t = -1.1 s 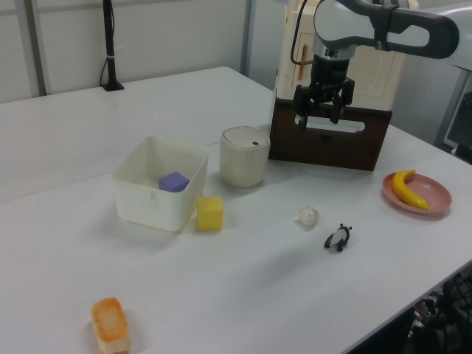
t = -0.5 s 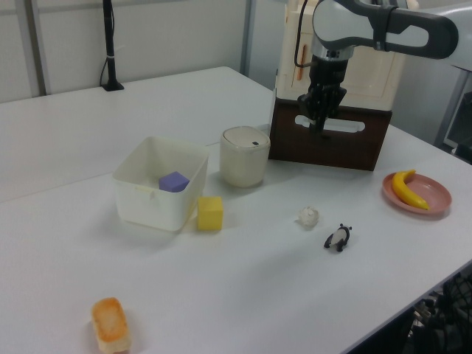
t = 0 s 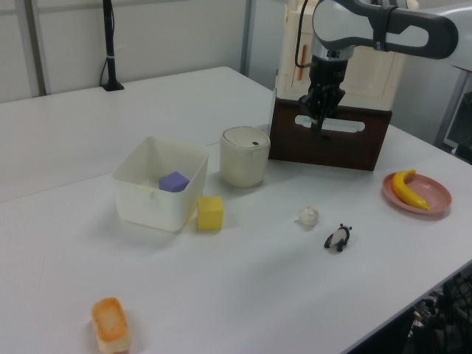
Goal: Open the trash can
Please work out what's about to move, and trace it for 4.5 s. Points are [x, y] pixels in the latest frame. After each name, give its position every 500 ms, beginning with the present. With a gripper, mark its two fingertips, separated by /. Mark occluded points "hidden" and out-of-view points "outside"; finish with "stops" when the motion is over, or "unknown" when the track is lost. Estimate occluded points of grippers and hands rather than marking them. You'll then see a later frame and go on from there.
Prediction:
cream lidded trash can: [244, 156] [244, 156] [244, 156] [244, 156] [244, 155] [244, 151] [243, 146] stops
gripper: [316, 131]/[315, 131] [313, 133]/[313, 133] [278, 126]/[278, 126] [255, 133]/[255, 133] [249, 138]/[249, 138] [266, 118]/[266, 118] [297, 116]/[296, 116] [317, 116]/[311, 118] [334, 109]/[308, 117] [335, 110]/[309, 119]

